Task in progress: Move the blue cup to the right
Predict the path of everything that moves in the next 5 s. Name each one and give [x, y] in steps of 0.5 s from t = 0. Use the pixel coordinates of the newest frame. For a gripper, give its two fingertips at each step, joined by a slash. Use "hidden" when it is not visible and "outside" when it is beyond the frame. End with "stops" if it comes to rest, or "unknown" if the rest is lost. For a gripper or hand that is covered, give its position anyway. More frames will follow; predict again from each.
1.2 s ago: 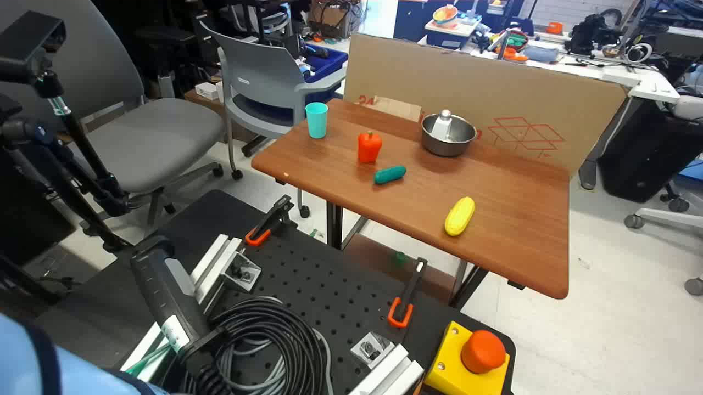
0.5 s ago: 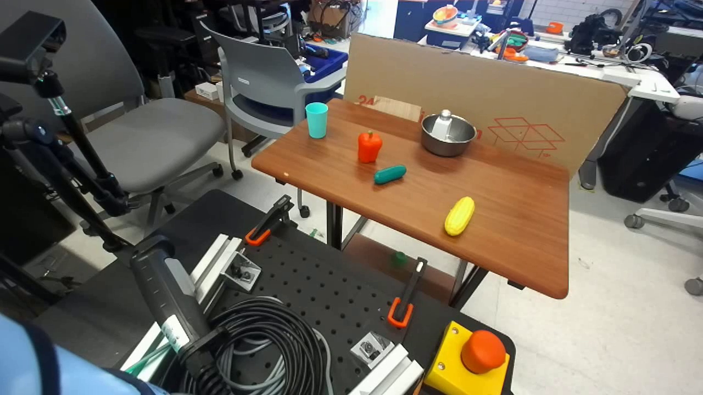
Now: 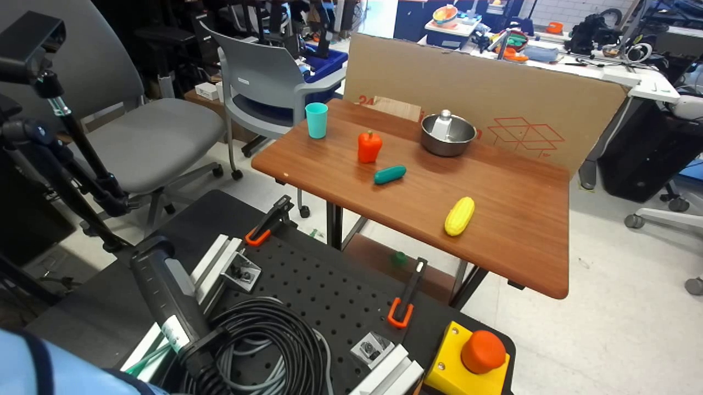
blue plastic cup: [316, 120] [316, 120] [316, 120] [316, 120] [316, 120] [315, 121] [317, 121] [320, 117] [347, 82] [416, 81] [495, 118]
gripper: [320, 55]/[276, 33] [328, 105]/[294, 89] [330, 102]/[298, 87] [340, 95]/[308, 81] [350, 115]/[319, 103] [342, 130]/[317, 121] [330, 126]/[322, 124] [327, 117]/[326, 117] [340, 71]/[339, 70] [426, 63]/[425, 63] [511, 110]/[510, 109]

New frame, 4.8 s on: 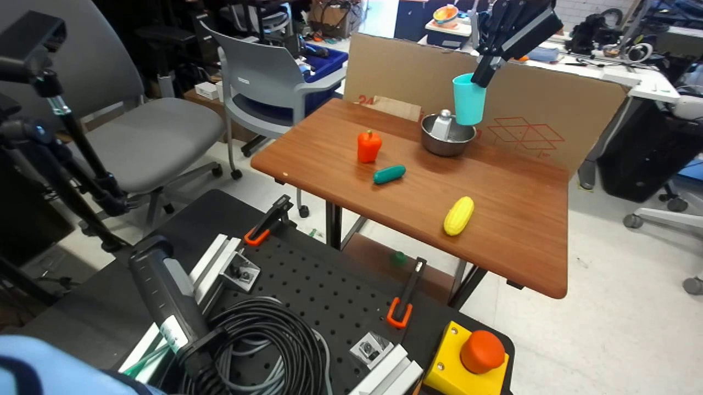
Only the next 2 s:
blue plastic cup: [469, 99] [533, 147] [544, 176] [537, 200] [528, 212]
gripper: [479, 87]/[478, 87] [547, 140]/[546, 139] [559, 175]/[558, 175] [549, 204]/[548, 203] [541, 222]/[539, 220]

